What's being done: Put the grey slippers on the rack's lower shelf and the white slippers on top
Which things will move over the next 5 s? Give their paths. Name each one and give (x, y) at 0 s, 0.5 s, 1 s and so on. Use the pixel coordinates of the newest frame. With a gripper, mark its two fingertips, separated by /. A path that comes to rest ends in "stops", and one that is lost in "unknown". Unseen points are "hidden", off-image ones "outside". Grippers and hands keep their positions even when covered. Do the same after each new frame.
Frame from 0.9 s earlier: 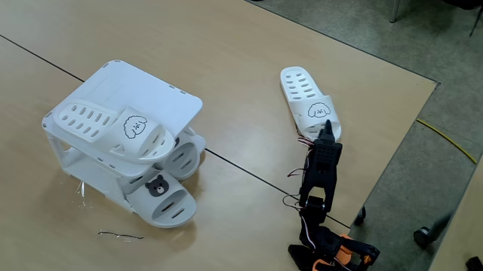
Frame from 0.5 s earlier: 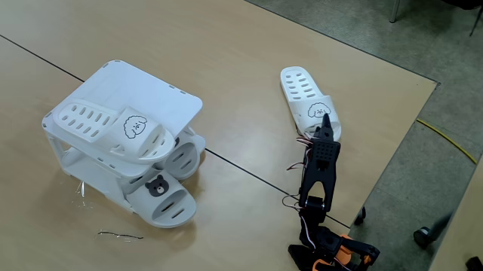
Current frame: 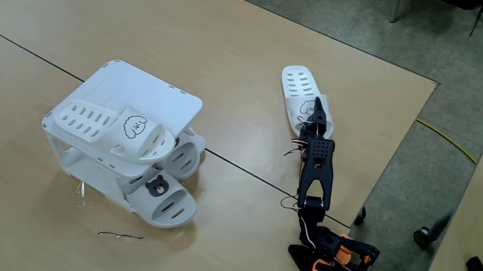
white slipper with dog face: (307, 103) (303, 96) (298, 72) (293, 49) (240, 58) (166, 83) (145, 92) stops
gripper: (316, 97)/(311, 105) (309, 89)/(305, 94) (307, 66)/(307, 66) (314, 39)/(314, 39) (239, 43)/(238, 44) (182, 73)/(182, 74) (159, 79)/(159, 80) (156, 83)/(156, 85) (160, 85)/(160, 100) (188, 84)/(187, 93) (244, 109)/(244, 109)

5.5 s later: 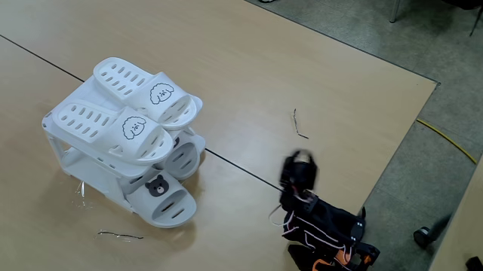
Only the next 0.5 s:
gripper: (309, 148)/(309, 148) (351, 178)/(351, 178)

